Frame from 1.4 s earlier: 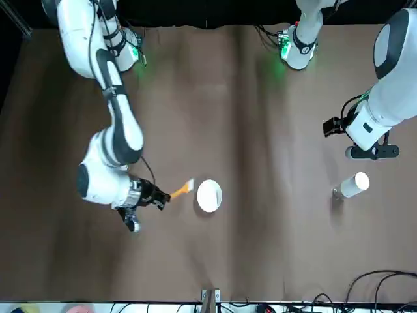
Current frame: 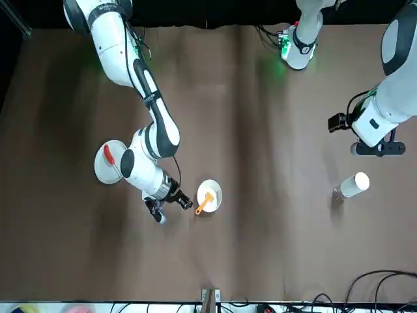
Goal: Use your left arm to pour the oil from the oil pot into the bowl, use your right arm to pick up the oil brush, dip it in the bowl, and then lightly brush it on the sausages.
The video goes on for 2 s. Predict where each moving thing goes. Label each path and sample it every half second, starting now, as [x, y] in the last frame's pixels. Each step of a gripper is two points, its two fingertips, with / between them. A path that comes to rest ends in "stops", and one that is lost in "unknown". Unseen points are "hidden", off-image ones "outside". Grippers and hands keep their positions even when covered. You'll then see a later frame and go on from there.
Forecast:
left gripper: [192, 203]/[186, 209] [181, 200]/[176, 207] [156, 191]/[151, 199] [124, 174]/[121, 181] [104, 158]/[104, 166]
right gripper: [328, 121]/[330, 132] [327, 117]/[329, 128] [330, 111]/[332, 123] [336, 103]/[337, 115] [339, 95]/[341, 107]

